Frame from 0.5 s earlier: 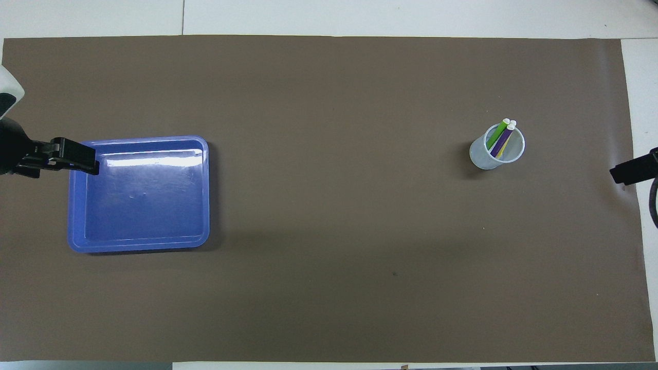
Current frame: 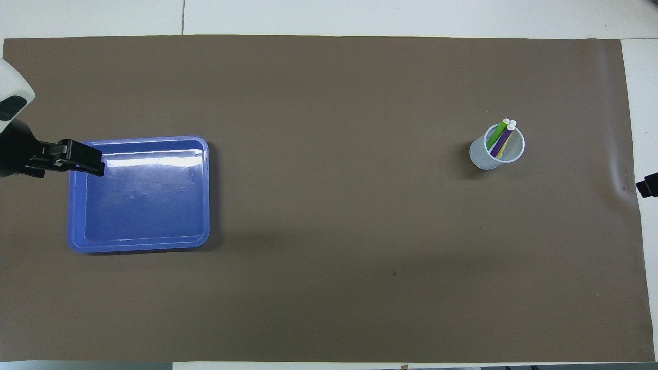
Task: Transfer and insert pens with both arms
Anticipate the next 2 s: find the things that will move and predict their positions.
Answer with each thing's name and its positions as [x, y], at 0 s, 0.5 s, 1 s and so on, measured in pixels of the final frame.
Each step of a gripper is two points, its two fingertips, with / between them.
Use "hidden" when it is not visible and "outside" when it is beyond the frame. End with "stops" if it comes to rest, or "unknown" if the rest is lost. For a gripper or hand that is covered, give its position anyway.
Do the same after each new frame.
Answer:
robot's right gripper: outside/[647, 189] outside/[643, 184] outside/[646, 183] outside/[641, 185] outside/[633, 182]

